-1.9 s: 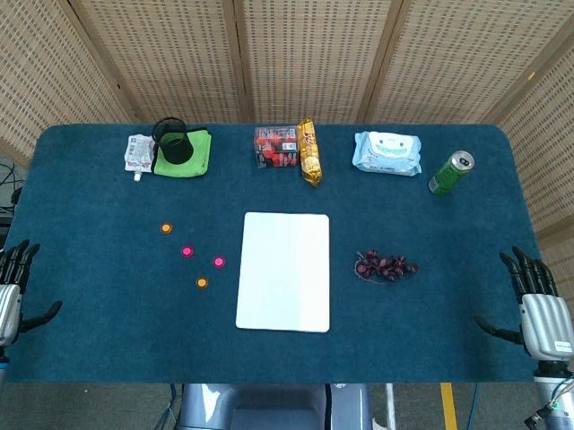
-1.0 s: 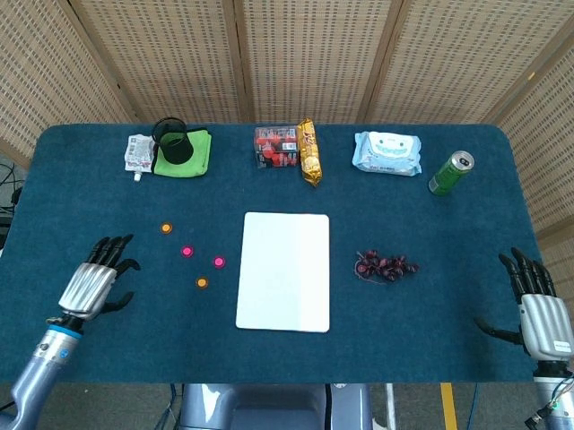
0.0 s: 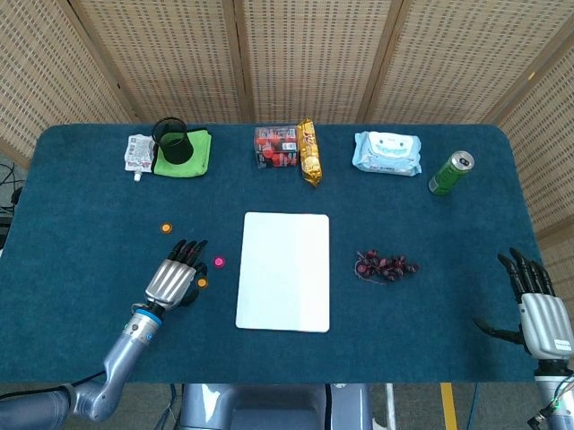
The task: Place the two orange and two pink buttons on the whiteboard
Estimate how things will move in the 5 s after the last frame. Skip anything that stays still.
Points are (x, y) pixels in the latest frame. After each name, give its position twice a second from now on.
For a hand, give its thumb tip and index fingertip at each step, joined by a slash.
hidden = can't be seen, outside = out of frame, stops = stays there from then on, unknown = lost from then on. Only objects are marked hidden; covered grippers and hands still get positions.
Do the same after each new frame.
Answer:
orange button: (202, 282) (202, 282) (204, 282) (230, 285) (252, 292) (258, 297) stops
pink button: (219, 262) (219, 262) (219, 262) hidden hidden (219, 262) (219, 262) (219, 262) (219, 262) (218, 263) (230, 257)
left robot hand: (197, 291)/(205, 273) (199, 290)/(207, 273) (202, 289)/(209, 273) (228, 294)/(236, 277) (246, 299)/(258, 274) (236, 289)/(250, 260) (218, 271)/(227, 248) (219, 271)/(225, 252) (217, 271)/(222, 253) (216, 272)/(220, 255) (227, 266)/(232, 250)

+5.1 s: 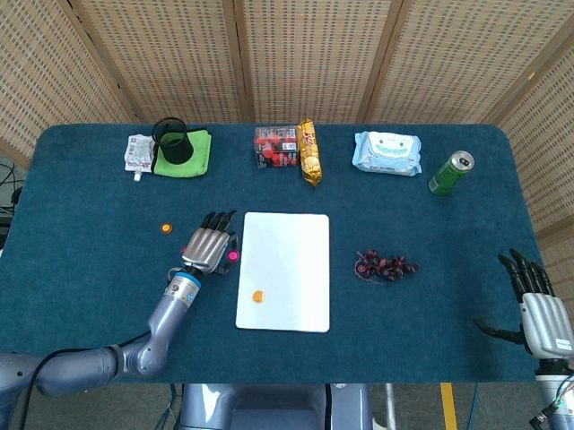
pink button: (233, 255) (263, 266) (284, 293) stops
pink button: (187, 251) (187, 251) (187, 251) (187, 251) hidden (187, 251) (187, 251) (187, 251) (187, 252) (192, 250) (248, 260)
left robot hand: (230, 264)/(235, 248) (261, 274)/(265, 259) (282, 301)/(288, 286) (276, 298)/(289, 270) (232, 276)/(243, 252) (189, 260)/(195, 243) (180, 260)/(185, 243) (182, 260)/(187, 244) (185, 260)/(188, 246) (191, 258)/(194, 244) (246, 267)/(252, 253)

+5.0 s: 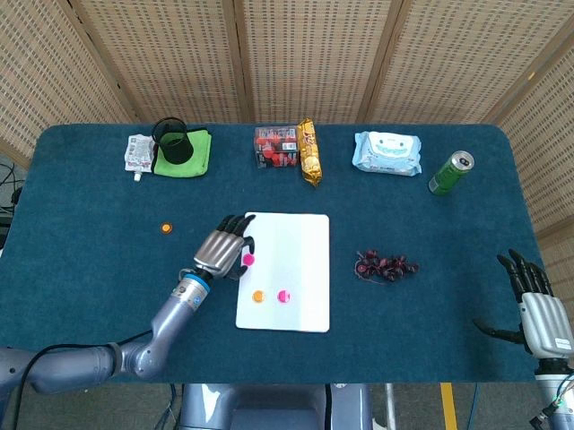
pink button: (248, 260) (283, 279) stops
left robot hand: (246, 267)/(252, 253) (281, 286)/(287, 272) (281, 284)/(287, 271) (281, 283)/(290, 261) (244, 269)/(253, 244) (177, 246)/(182, 221) (160, 239)/(163, 214) (165, 236)/(168, 213) (167, 235)/(168, 216) (166, 235)/(166, 221) (164, 235)/(164, 221)

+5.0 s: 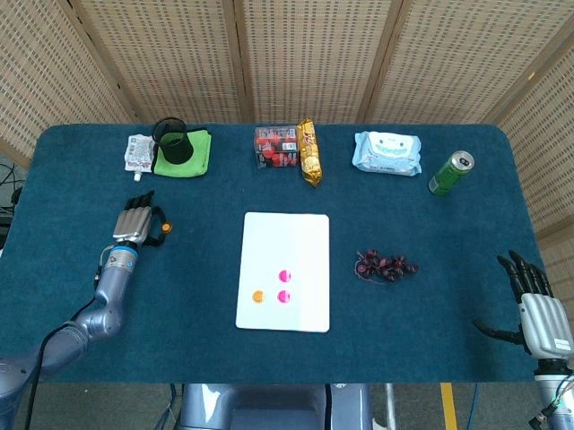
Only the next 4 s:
orange button: (166, 228) (169, 228) (201, 235) (246, 271) (252, 275) stops
left robot hand: (164, 235)/(164, 221) (166, 235)/(166, 222) (197, 241)/(199, 228) (240, 277)/(246, 264) (247, 281)/(252, 268) (249, 279)/(254, 267) (249, 279)/(255, 267) (250, 279)/(260, 259) (231, 264)/(244, 219)

